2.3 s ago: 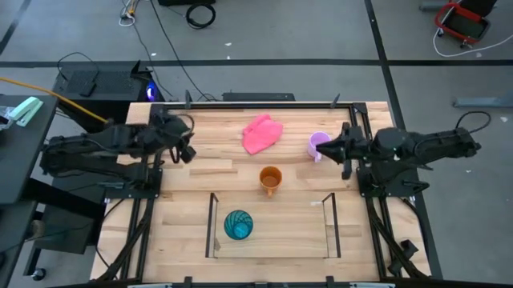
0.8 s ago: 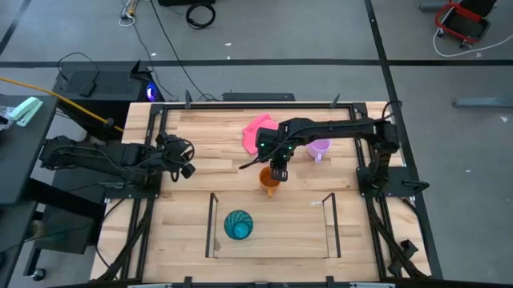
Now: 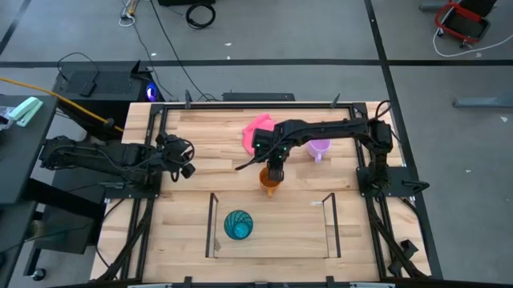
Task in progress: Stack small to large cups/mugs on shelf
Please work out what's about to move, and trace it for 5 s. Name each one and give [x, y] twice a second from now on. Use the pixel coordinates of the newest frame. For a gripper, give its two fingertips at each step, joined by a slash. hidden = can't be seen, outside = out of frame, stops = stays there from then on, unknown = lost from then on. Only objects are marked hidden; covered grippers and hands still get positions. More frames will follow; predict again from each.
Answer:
orange mug: [271, 180] [271, 180] [271, 180] [271, 177] [270, 170] [272, 173] [279, 208] [284, 228] [276, 233] stops
robot's right gripper: [271, 169]/[271, 165] [273, 173]/[273, 168] [273, 173]/[273, 169] [272, 171]/[272, 171] [271, 160]/[271, 160] [277, 157]/[277, 157] [286, 195]/[286, 195] [289, 214]/[290, 213] [280, 219]/[280, 219] stops

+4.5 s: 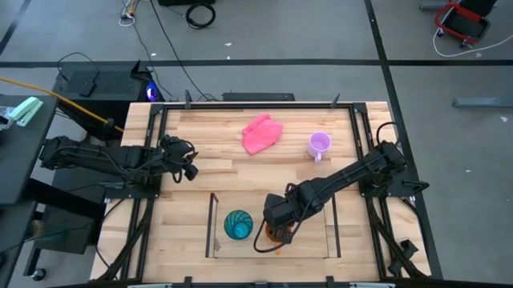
robot's right gripper: [281, 219]/[281, 219] [282, 218]/[282, 217] [281, 218]/[282, 216] [279, 220]/[280, 217] [281, 220]/[282, 216] [291, 190]/[293, 187] [314, 118]/[317, 116] [331, 129]/[333, 127] [326, 135]/[328, 133] [321, 133]/[324, 130] [321, 134]/[323, 132]

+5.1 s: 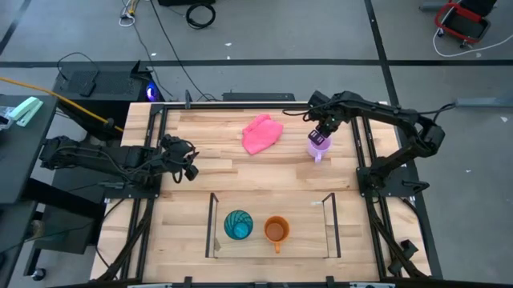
purple mug: [319, 146] [319, 146] [319, 147] [318, 148] [309, 140] [309, 165] [310, 192] [311, 219] [312, 228] stops
robot's right gripper: [321, 133]/[324, 131] [322, 136]/[325, 133] [324, 140]/[326, 137] [324, 138]/[324, 138] [316, 131]/[316, 131] [313, 137]/[313, 137] [323, 179]/[323, 179] [321, 208]/[321, 208] [319, 217]/[319, 217] [320, 218]/[320, 218] [316, 219]/[316, 219]

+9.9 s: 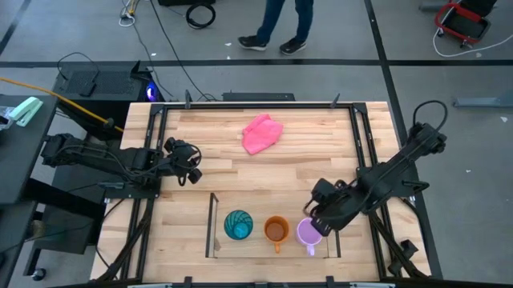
robot's left gripper: [199, 152]/[202, 156] [199, 152]/[202, 156] [199, 152]/[202, 156] [209, 148]/[211, 153] [195, 118]/[199, 122] [175, 108]/[179, 111] [170, 104]/[175, 106] [163, 105]/[167, 106] [168, 111]/[171, 113] [173, 115]/[177, 117] [173, 116]/[177, 118]
robot's right gripper: [316, 215]/[318, 213] [324, 198]/[324, 195] [324, 172]/[324, 168] [339, 174]/[338, 171] [342, 175]/[340, 172] [338, 171]/[337, 169] [349, 157]/[347, 154] [343, 165]/[342, 162] [338, 170]/[337, 167] [333, 174]/[332, 172] [326, 182]/[325, 179]

